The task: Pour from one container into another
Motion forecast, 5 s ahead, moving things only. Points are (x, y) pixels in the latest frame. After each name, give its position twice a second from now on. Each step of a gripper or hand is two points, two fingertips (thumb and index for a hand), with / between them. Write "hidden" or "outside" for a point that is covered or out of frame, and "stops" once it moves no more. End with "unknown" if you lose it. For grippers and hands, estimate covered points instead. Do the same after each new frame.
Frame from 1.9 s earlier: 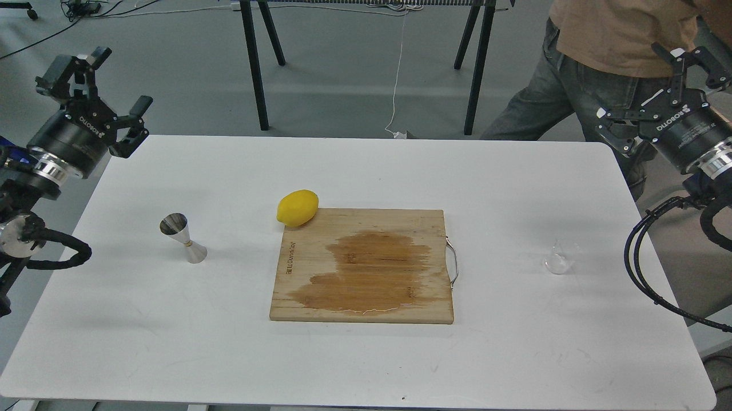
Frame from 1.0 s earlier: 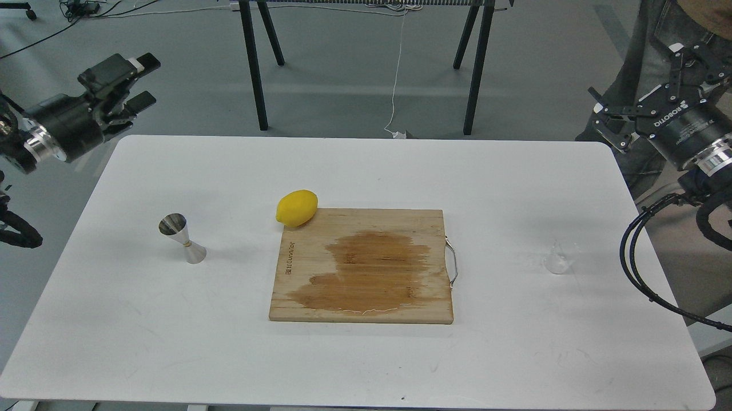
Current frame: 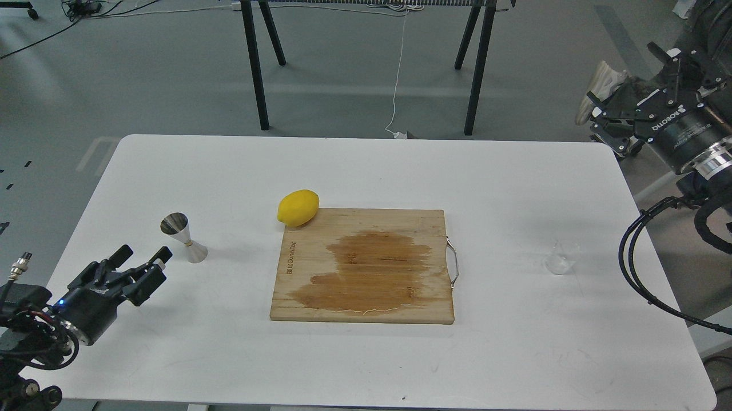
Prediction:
steel jigger: (183, 237) (183, 237) (183, 237) (183, 237) (186, 207) (270, 121) (360, 185) (385, 235) (375, 246) (377, 252) (379, 256)
left gripper: (128, 249)/(167, 252) (163, 253)/(201, 255) (174, 245)/(213, 244) (170, 240)/(206, 234) (178, 209)/(204, 201) (261, 122)/(288, 115) (350, 185)/(379, 184) (375, 232)/(404, 236) (366, 242)/(395, 248) (366, 245)/(398, 252) (364, 244)/(400, 255)
right gripper: (589, 94)/(651, 45) (594, 90)/(655, 41) (597, 89)/(660, 39) (601, 87)/(665, 37) (604, 86)/(669, 36) (610, 101)/(673, 53) (615, 115)/(676, 70) (622, 118)/(684, 73) stops

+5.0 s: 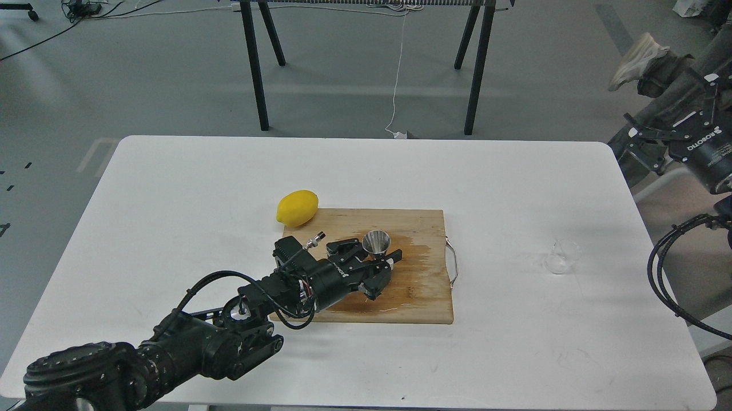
left gripper: (364, 244)/(400, 255) (357, 247)/(388, 268) (347, 251)/(376, 275) (240, 165)/(272, 171) (141, 91)/(161, 130) (122, 83)/(139, 128) (130, 94)/(146, 138) (131, 100)/(147, 144) (131, 105)/(146, 149) (129, 108)/(144, 151) (127, 110)/(142, 153)
right gripper: (626, 115)/(687, 70) (623, 115)/(686, 71) (621, 115)/(684, 71) (620, 109)/(684, 64) (588, 74)/(651, 29) (637, 155)/(655, 136) (607, 236)/(647, 224) (568, 270)/(615, 258) (543, 271)/(586, 259) (543, 267)/(584, 255) (543, 263)/(582, 251)

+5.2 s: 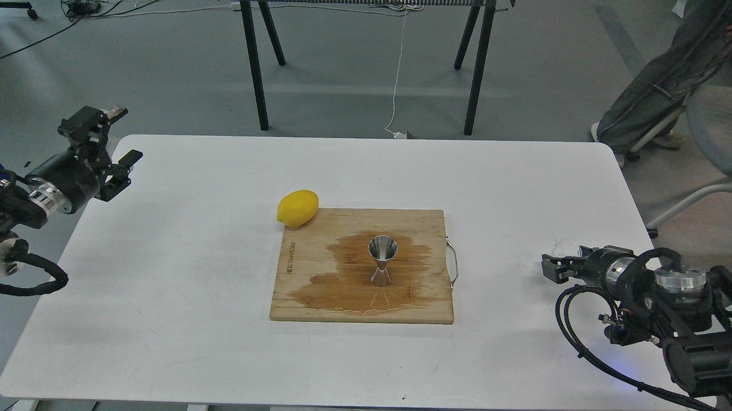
small clear glass cup: (563, 257) (528, 210) (483, 147) (425, 144) (408, 202) (394, 213) (387, 211) (384, 209) (382, 207) (378, 207) (375, 208)
right gripper: (543, 261)/(581, 250) (515, 223)/(545, 199) (474, 170)/(503, 130) (428, 170)/(439, 117) (419, 218)/(404, 179) (406, 224)/(386, 193) (398, 218)/(375, 194) (391, 208)/(371, 196) (387, 202)/(368, 198) (385, 203)/(364, 198) (382, 204)/(361, 199)
human hand: outside outside outside outside outside outside (686, 15)/(671, 27) (682, 21)/(668, 33) (680, 26)/(667, 36) (668, 21)/(656, 29) (662, 15)/(652, 24)

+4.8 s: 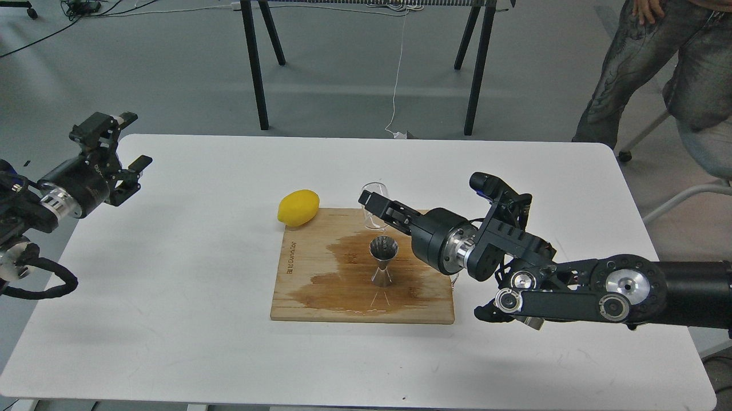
small clear glass cup: (376, 207) (374, 205) (379, 182) (480, 133) (562, 179) (568, 224) (564, 245) (561, 250) (560, 250) (557, 250) (553, 250)
right gripper: (383, 203)/(361, 198) (382, 202)/(361, 196) (388, 186)/(368, 169) (473, 150)/(489, 125) (544, 187)/(575, 176) (550, 230)/(581, 220) (549, 250)/(578, 241) (546, 254)/(575, 246) (545, 253)/(574, 245) (541, 253)/(570, 245) (537, 254)/(567, 245)
human hand: (662, 15)/(652, 24) outside outside outside outside outside outside (623, 6)/(618, 11) (629, 15)/(622, 22) (646, 22)/(635, 30) (692, 28)/(679, 34)

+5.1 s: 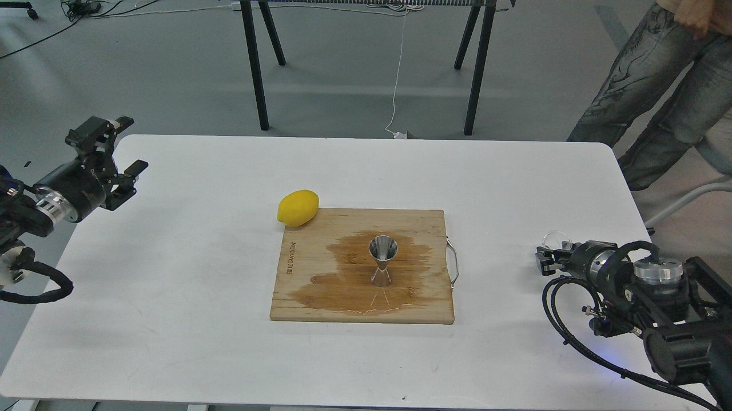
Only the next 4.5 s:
left gripper: (132, 120)/(146, 164) (132, 120)/(146, 164) (133, 121)/(146, 164) (133, 121)/(146, 164) (133, 121)/(146, 164) (132, 121)/(146, 166) (132, 121)/(146, 166) (131, 120)/(147, 164) (123, 109)/(141, 154) (110, 90)/(134, 136)
right gripper: (538, 253)/(567, 244) (540, 252)/(570, 244) (541, 252)/(570, 244) (539, 251)/(568, 243) (536, 250)/(566, 241) (537, 252)/(568, 242) (533, 254)/(574, 240) (527, 221)/(576, 202) (529, 130)/(581, 95) (557, 91)/(615, 48)
human hand: (707, 31)/(694, 35) (671, 37)/(661, 44) (660, 30)/(647, 38) (662, 33)/(649, 41) (663, 36)/(651, 44) (664, 40)/(652, 48) (662, 39)/(649, 47) (654, 31)/(640, 39) (656, 36)/(642, 43) (663, 46)/(650, 54)

